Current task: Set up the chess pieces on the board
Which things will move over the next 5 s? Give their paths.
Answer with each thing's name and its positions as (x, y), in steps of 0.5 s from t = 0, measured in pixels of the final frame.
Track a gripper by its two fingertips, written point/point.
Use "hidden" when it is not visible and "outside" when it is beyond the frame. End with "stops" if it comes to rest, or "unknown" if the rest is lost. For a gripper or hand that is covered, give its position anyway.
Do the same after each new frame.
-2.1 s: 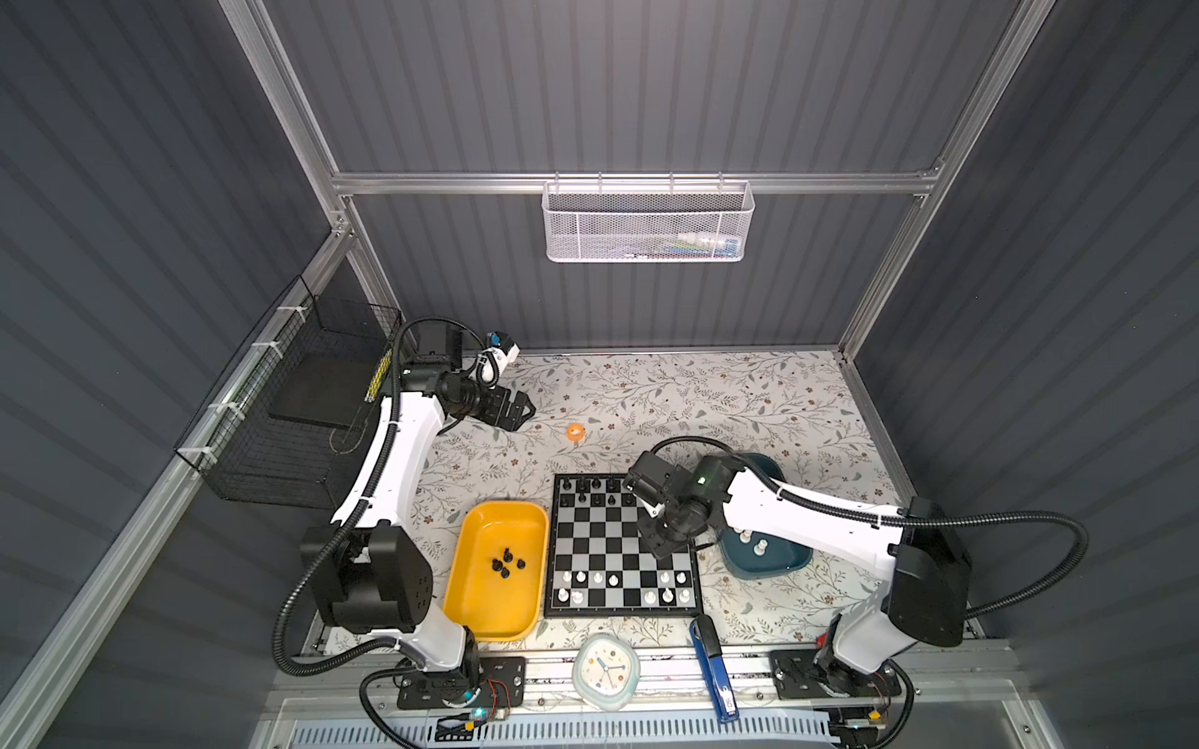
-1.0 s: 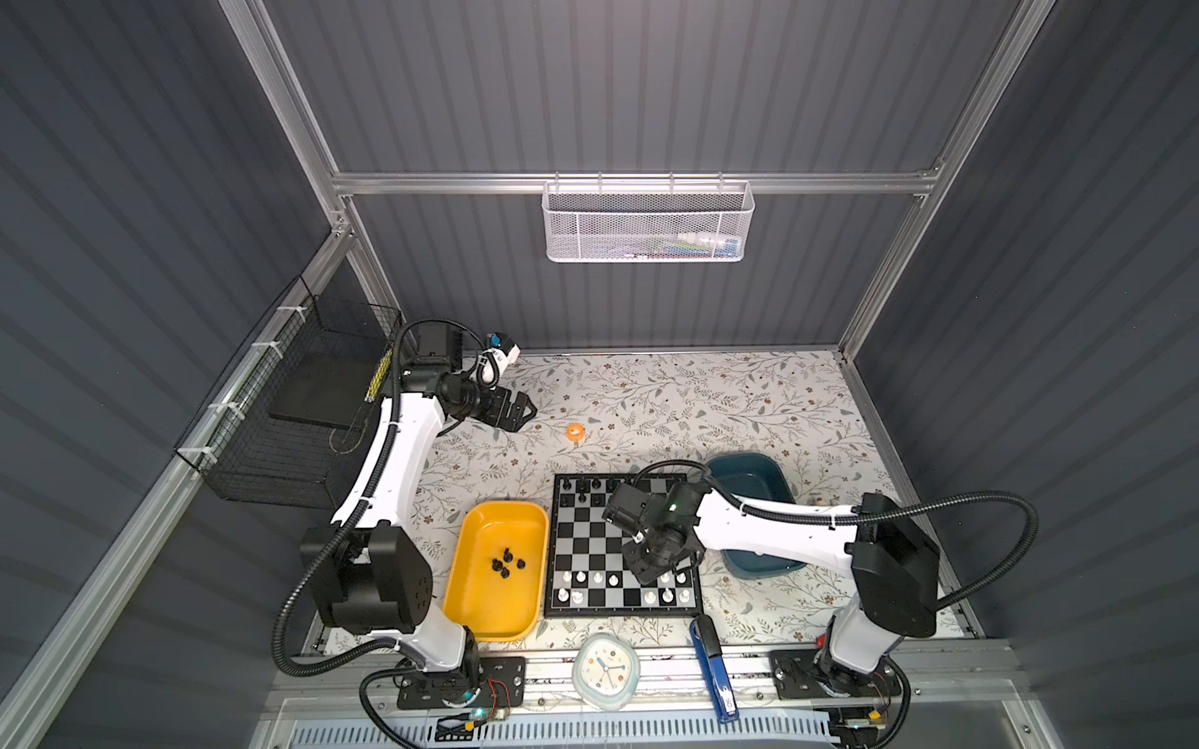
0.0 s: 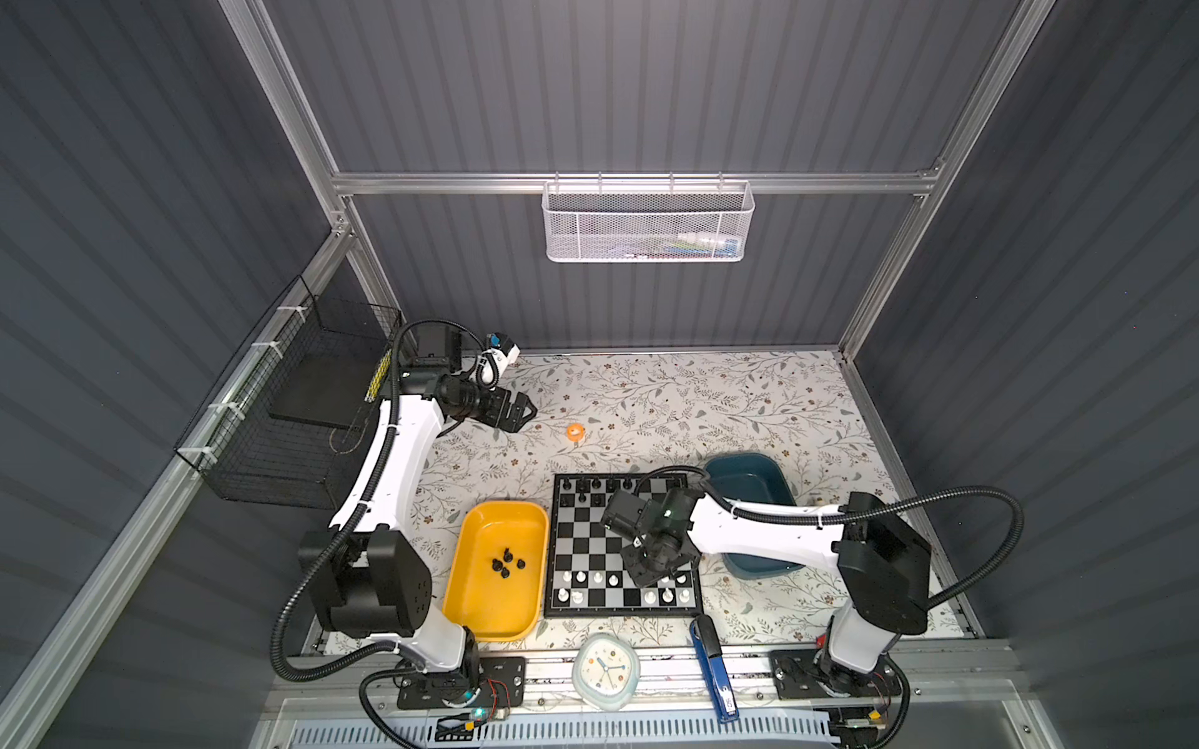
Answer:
robot's right gripper: (642, 573)/(647, 570) (644, 576)/(649, 573) (642, 577)/(649, 573) (642, 576)/(651, 571) (637, 571)/(649, 564) (632, 548)/(644, 541) (722, 476)/(733, 475) (742, 493)/(753, 494) (739, 499)/(749, 499) stops

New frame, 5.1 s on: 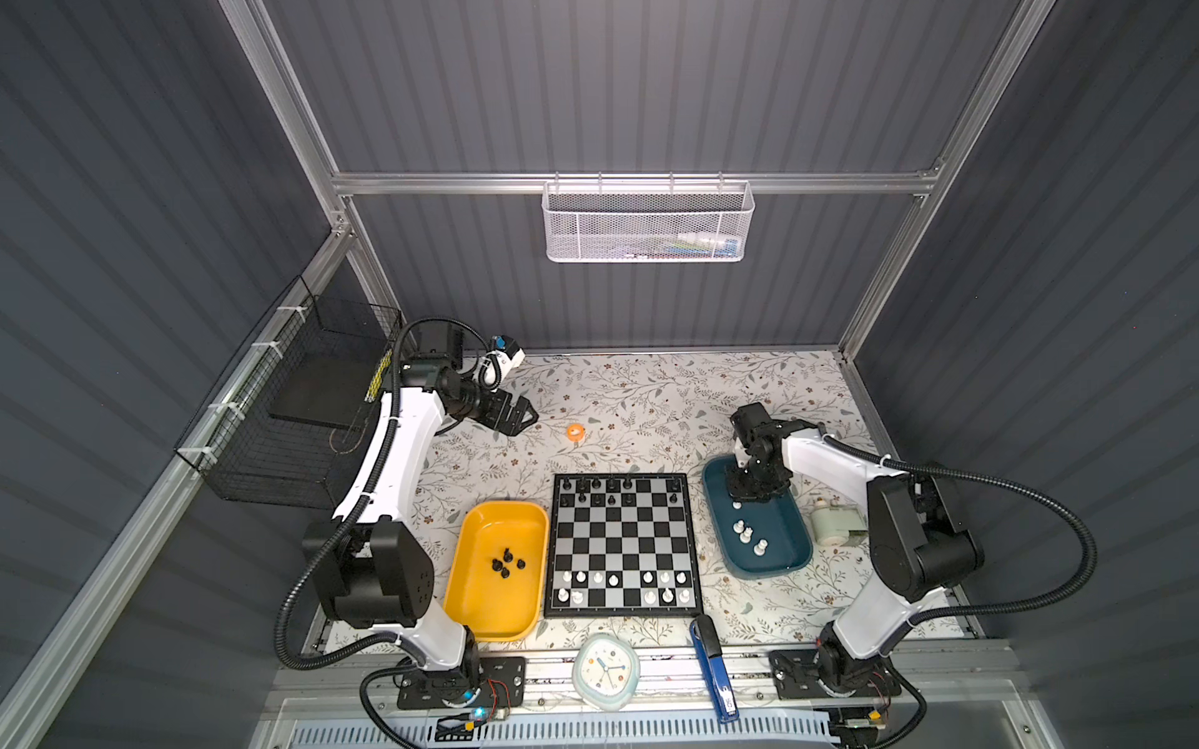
robot's right gripper: (733, 498)/(742, 498) (733, 498)/(741, 498) (733, 499)/(741, 499) (734, 501)/(740, 501) (735, 501)/(739, 501) (740, 500)/(745, 500) (741, 501)/(746, 501) (737, 502)/(742, 501) (729, 501)/(733, 500) (693, 508)/(698, 506) (664, 531)/(668, 528)

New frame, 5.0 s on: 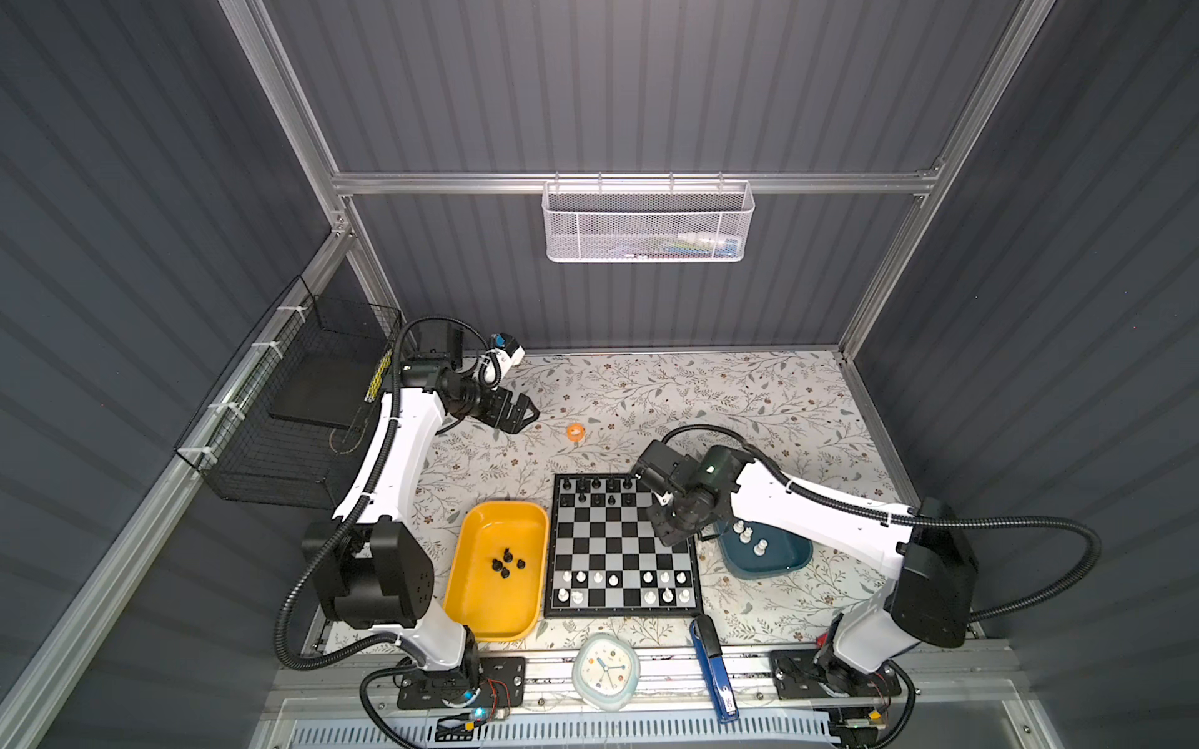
robot's right gripper: (666, 529)/(671, 526) (647, 552)/(652, 549) (636, 565)/(640, 562) (625, 574)/(630, 570) (625, 577)/(630, 574) (624, 578)/(629, 575) (623, 579)/(630, 574) (622, 577)/(631, 571) (623, 572)/(632, 565) (659, 500)/(670, 496) (749, 506)/(760, 506)

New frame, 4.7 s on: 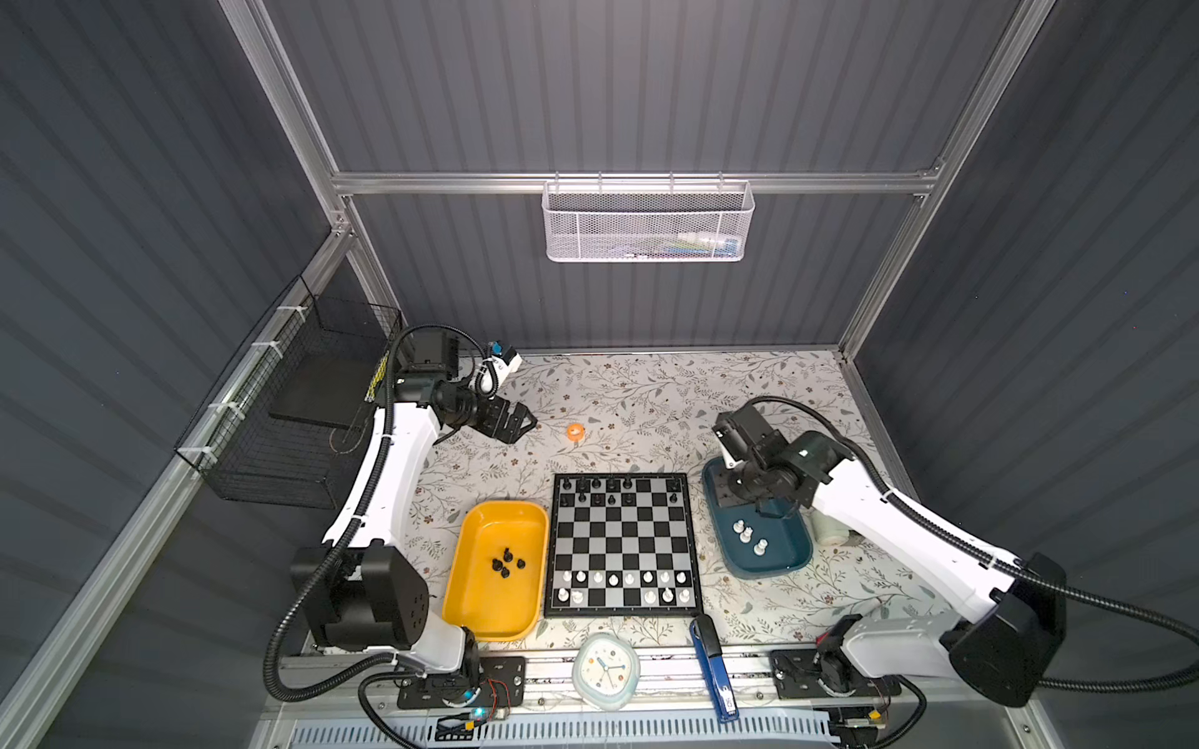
robot's right gripper: (716, 489)/(727, 487) (750, 511)/(761, 511) (746, 511)/(757, 511) (744, 511)/(754, 511) (739, 517)/(750, 516) stops

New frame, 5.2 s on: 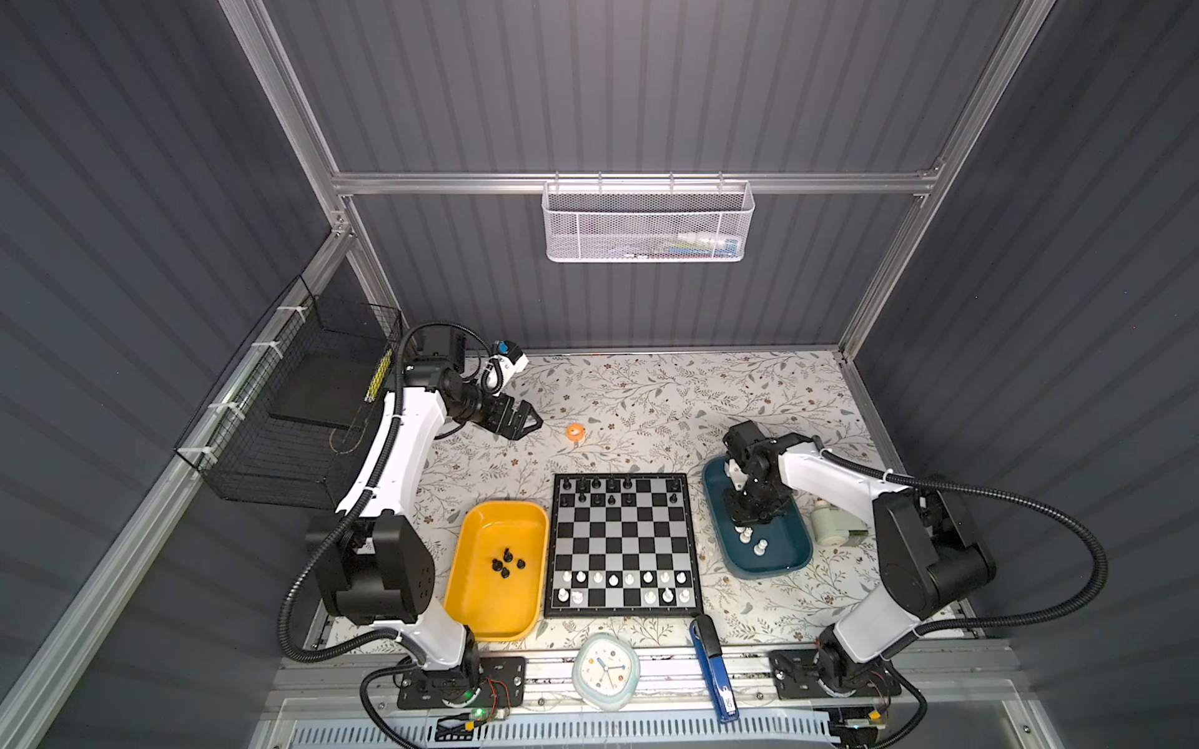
robot's right gripper: (737, 524)/(743, 523) (736, 524)/(745, 523) (736, 524)/(745, 522) (736, 525)/(745, 524) (738, 524)/(744, 523) (739, 515)/(745, 514) (739, 503)/(746, 501) (718, 496)/(724, 494) (674, 512)/(680, 509) (634, 546)/(640, 542) (615, 573)/(621, 567)

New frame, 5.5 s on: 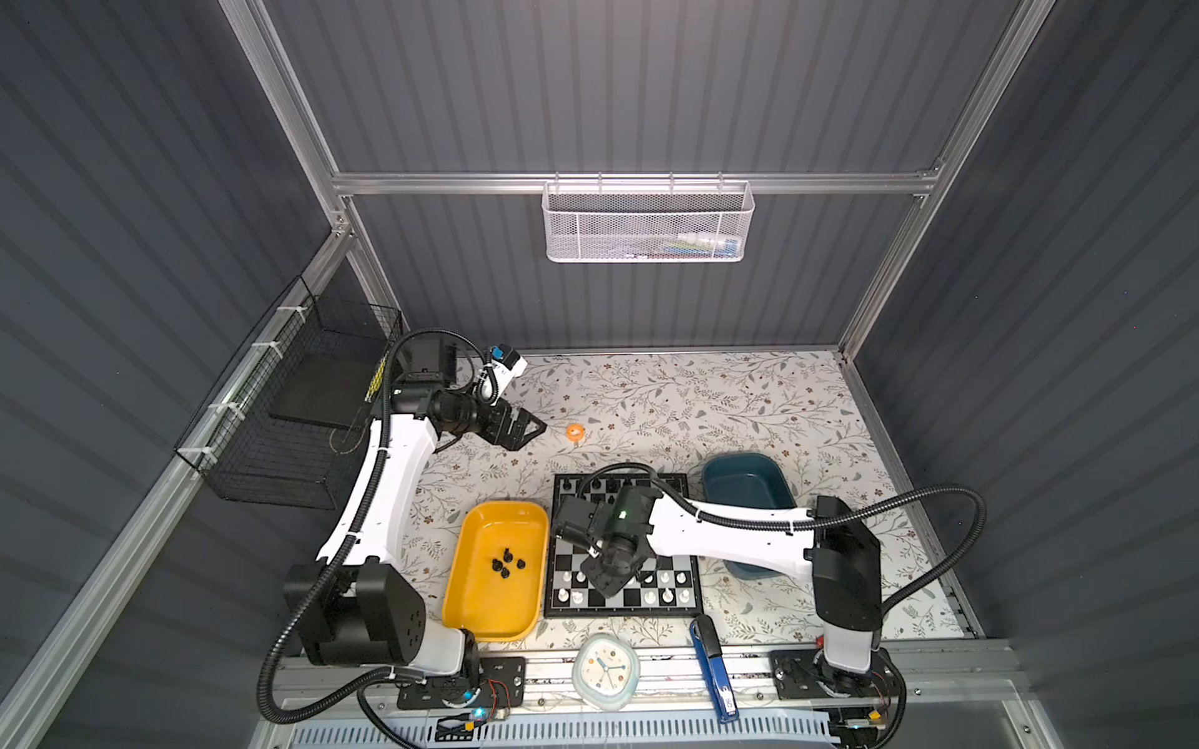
robot's right gripper: (607, 580)/(612, 574) (605, 583)/(610, 577) (600, 589)/(605, 582) (597, 598)/(601, 591) (594, 598)/(599, 592) (591, 598)/(596, 591) (591, 601)/(597, 593) (590, 601)/(597, 592) (590, 599)/(598, 588) (591, 602)/(600, 588) (597, 583)/(606, 569)

